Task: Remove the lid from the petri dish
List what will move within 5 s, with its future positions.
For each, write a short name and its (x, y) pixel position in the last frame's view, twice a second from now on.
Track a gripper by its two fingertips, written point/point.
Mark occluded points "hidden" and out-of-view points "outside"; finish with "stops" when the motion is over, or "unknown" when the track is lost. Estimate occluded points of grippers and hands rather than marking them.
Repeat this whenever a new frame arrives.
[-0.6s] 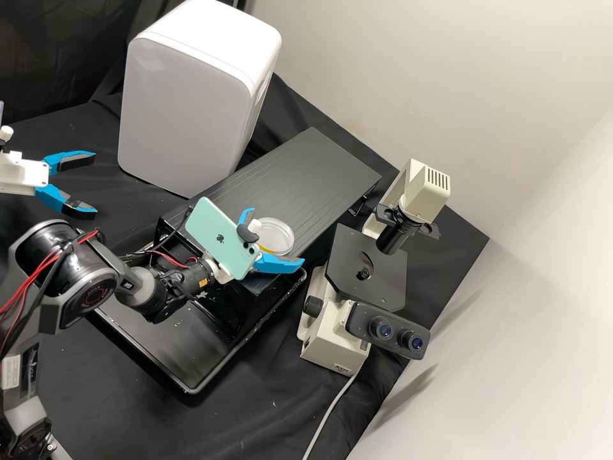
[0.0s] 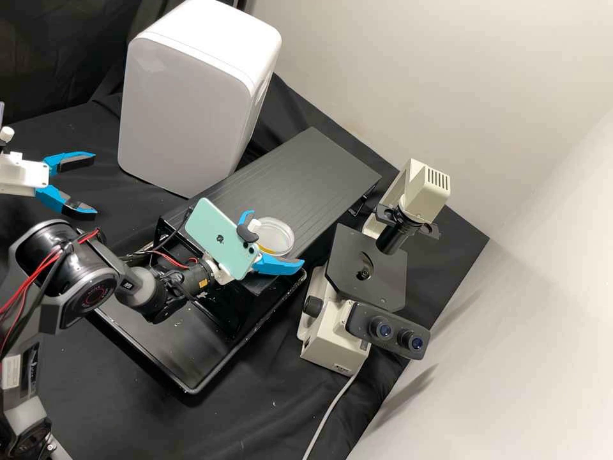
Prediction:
clear petri dish lid: (272, 236) (272, 236) (272, 236) (272, 236) (274, 237) (276, 238) (277, 239) (278, 239) (279, 239) (274, 225) (257, 211)
right gripper: (254, 212)/(305, 262) (255, 211)/(306, 261) (257, 209)/(308, 260) (259, 208)/(309, 260) (262, 210)/(308, 257) (265, 212)/(306, 254) (267, 213)/(305, 253) (267, 213)/(305, 252) (268, 213)/(304, 250) (262, 200)/(300, 238) (244, 186)/(284, 220)

